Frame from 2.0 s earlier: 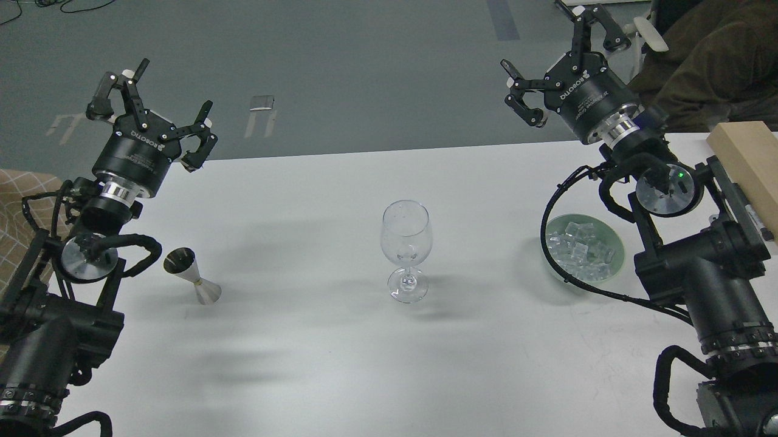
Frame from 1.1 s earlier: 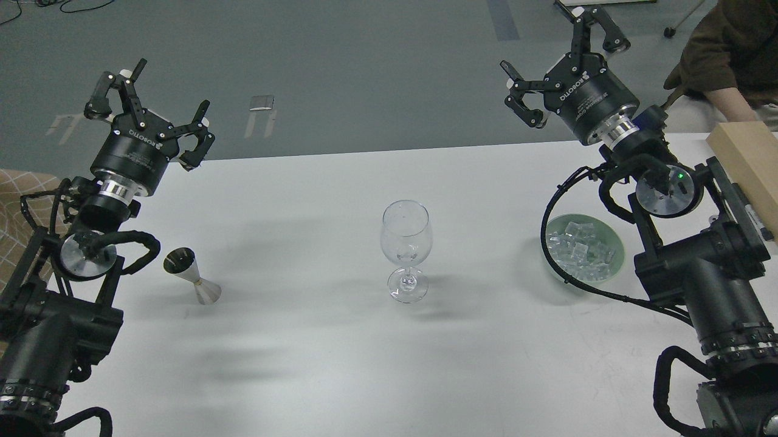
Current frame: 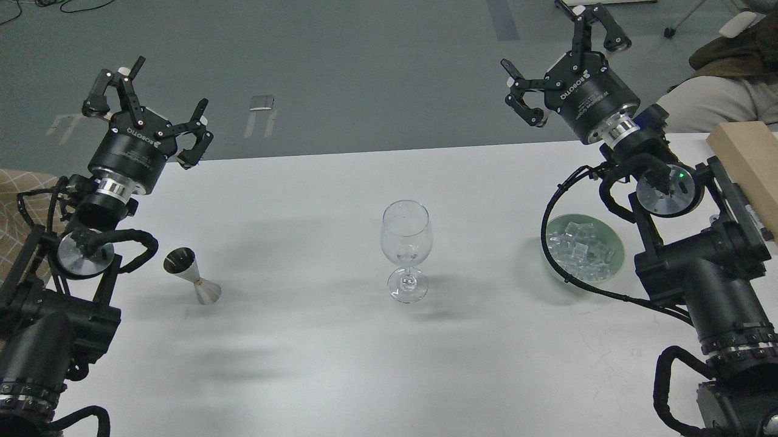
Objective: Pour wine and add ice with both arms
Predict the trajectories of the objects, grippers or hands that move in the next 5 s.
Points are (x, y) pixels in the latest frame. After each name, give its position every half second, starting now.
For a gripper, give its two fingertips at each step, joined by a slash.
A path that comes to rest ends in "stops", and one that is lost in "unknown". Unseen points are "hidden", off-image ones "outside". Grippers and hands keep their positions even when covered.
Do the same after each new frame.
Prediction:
robot's left gripper: (141, 61)/(200, 98) (141, 61)/(200, 98) (144, 63)/(203, 101) (138, 54)/(197, 93) (99, 17)/(169, 62) (43, 11)/(128, 60) outside/(83, 86) outside/(65, 140) outside/(71, 191) outside/(61, 217) outside/(65, 276)
robot's right gripper: (555, 6)/(506, 60) (555, 6)/(506, 60) (556, 5)/(506, 59) (556, 7)/(506, 62) (556, 8)/(506, 62) (555, 14)/(506, 67) (555, 16)/(506, 69) (555, 19)/(506, 71) (554, 26)/(506, 78) stops

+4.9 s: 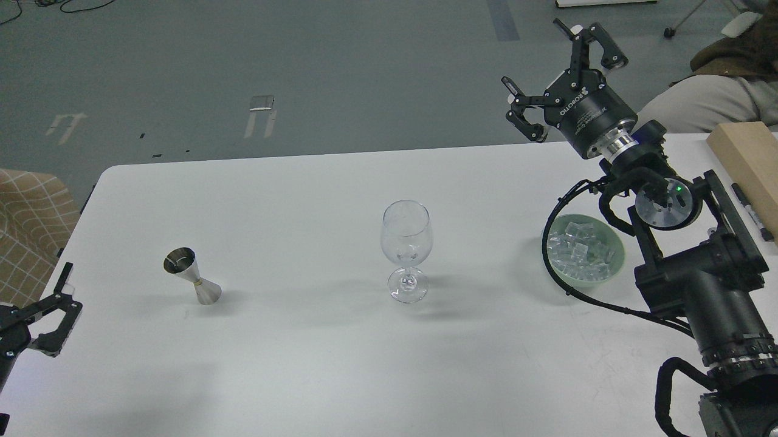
robot's left gripper: outside/(64, 267) (10, 275)/(93, 289) (83, 299)/(155, 312) (124, 304)/(191, 313) (138, 302)/(201, 307) (159, 304)/(217, 306) (170, 292)/(226, 294) (172, 284)/(227, 285) (174, 276)/(228, 276) (162, 273)/(217, 271) (165, 266)/(219, 264)

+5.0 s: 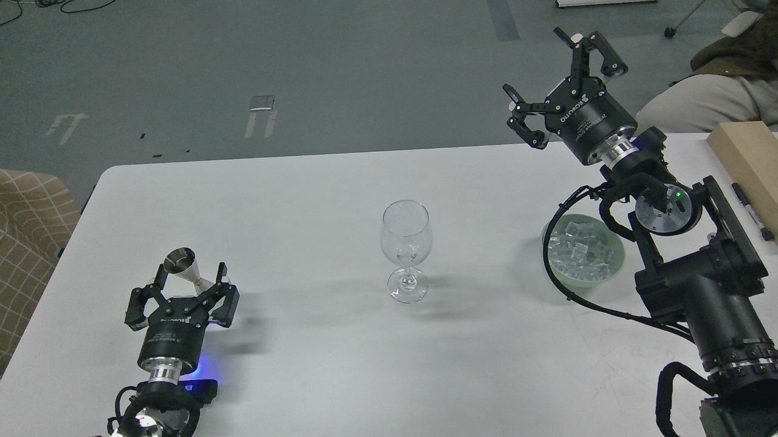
steel jigger: (192, 274) (193, 274) (193, 269) (187, 256) (181, 243) (183, 227) (206, 201) (229, 175) (256, 174) (290, 179) (298, 173)
robot's left gripper: (165, 266)/(219, 264) (175, 263)/(214, 262) (189, 257)/(202, 257) (187, 248)/(192, 248) (179, 236)/(183, 236) (190, 223)/(194, 224) (216, 189)/(220, 190) (236, 163)/(240, 165) (269, 166)/(273, 168) (301, 171)/(305, 173) (306, 163)/(310, 165)

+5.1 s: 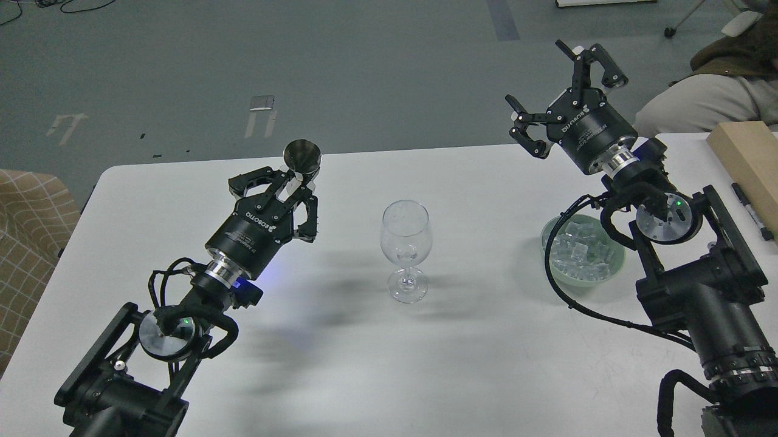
steel jigger: (299, 171) (319, 166) (335, 162) (344, 156) (348, 149) (368, 149) (374, 148) stops
robot's left gripper: (307, 162)/(311, 164) (331, 158)/(335, 161) (347, 152)/(350, 155) (355, 143)/(358, 147) (360, 139)/(363, 142) (383, 140)/(386, 144) (382, 136)/(385, 140) stops

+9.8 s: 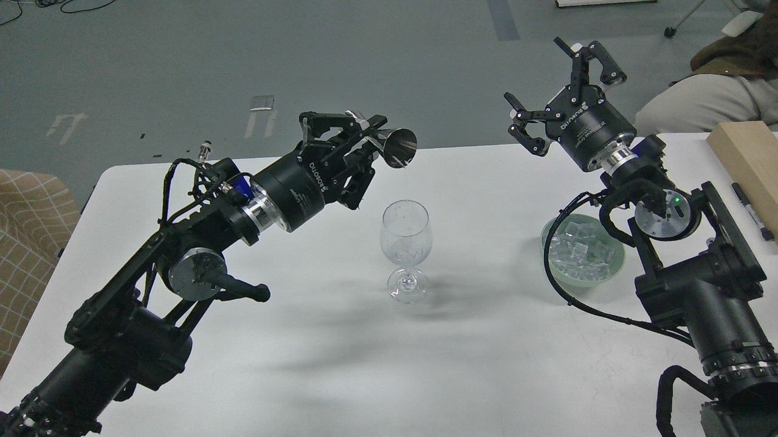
steel jigger: (382, 140) (384, 141) (385, 140) (386, 140) (387, 139) (387, 138) (387, 138) (385, 138) (378, 136) (328, 121) (277, 106)
robot's left gripper: (384, 123)/(386, 128) (385, 124)/(387, 128) (387, 123)/(388, 127) (388, 121)/(389, 125) (392, 119)/(392, 123) (390, 119)/(390, 122) (391, 119)/(391, 123) (391, 122)/(391, 126) (378, 117)/(379, 122) (344, 103)/(348, 109) (269, 101)/(275, 106)

